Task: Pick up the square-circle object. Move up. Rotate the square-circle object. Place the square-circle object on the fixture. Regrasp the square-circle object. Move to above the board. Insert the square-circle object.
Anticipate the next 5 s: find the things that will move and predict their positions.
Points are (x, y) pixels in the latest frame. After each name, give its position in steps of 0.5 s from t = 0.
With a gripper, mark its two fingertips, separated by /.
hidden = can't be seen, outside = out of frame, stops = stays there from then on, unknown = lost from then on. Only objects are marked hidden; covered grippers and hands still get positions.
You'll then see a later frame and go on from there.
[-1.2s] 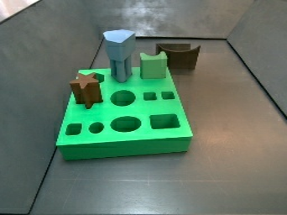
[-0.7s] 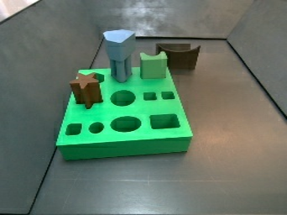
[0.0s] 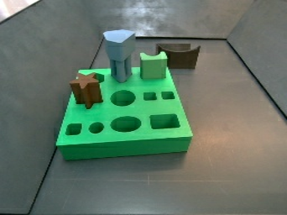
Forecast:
red two-pronged square-circle piece: hidden hidden hidden hidden (98, 77) (84, 93) (78, 103) (81, 104) (83, 105) (80, 104) (75, 102)
gripper: outside outside outside (139, 38)/(108, 38) (113, 81)/(87, 83) (106, 101)/(82, 104) (86, 101)/(62, 104) (97, 103)/(72, 106) (100, 103)/(75, 106) (95, 102)/(71, 105) (93, 101)/(69, 103)

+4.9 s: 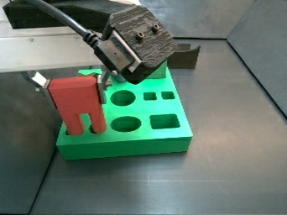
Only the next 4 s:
red two-pronged square-circle piece: (78, 103) (70, 100) (78, 101) (77, 103) (81, 102) (84, 102) (80, 102) (80, 109) (80, 115)
gripper: (94, 102)/(70, 104) (83, 99)/(59, 101) (95, 99)/(71, 101) (92, 103)/(67, 106) (101, 101)/(77, 105) (100, 100)/(76, 103) (96, 101)/(72, 104) (87, 105)/(62, 106) (91, 116)/(69, 116)

